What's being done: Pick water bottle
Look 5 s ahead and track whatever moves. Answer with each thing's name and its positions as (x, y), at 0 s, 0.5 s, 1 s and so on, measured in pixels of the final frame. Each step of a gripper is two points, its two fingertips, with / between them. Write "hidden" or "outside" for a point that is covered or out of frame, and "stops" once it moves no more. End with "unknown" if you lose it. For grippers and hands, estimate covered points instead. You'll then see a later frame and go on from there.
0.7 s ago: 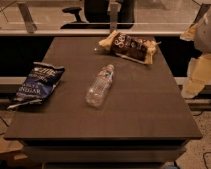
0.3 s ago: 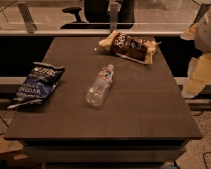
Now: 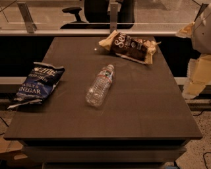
robot gripper: (176, 35)/(185, 98) (161, 30)/(184, 94) (142, 28)/(181, 84) (123, 31)/(179, 73) (122, 30)/(182, 70) (122, 29)/(182, 69) (116, 36)/(172, 72) (107, 44)/(160, 77) (97, 54)/(148, 82) (89, 62)/(139, 85) (80, 70)/(131, 88)

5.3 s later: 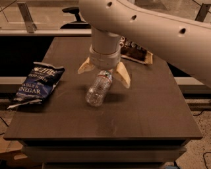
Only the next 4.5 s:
clear plastic water bottle: (100, 86) (101, 86) (103, 86) (104, 85) (106, 84) (107, 74) (113, 64) (122, 54) (131, 45) (136, 40)
robot gripper: (78, 73)/(128, 88) (81, 81)/(122, 92) (91, 91)/(113, 97) (93, 91)/(113, 96) (94, 88)/(114, 94) (95, 78)/(115, 85) (100, 67)/(119, 77) (107, 55)/(125, 68) (113, 44)/(131, 61) (117, 38)/(135, 57)

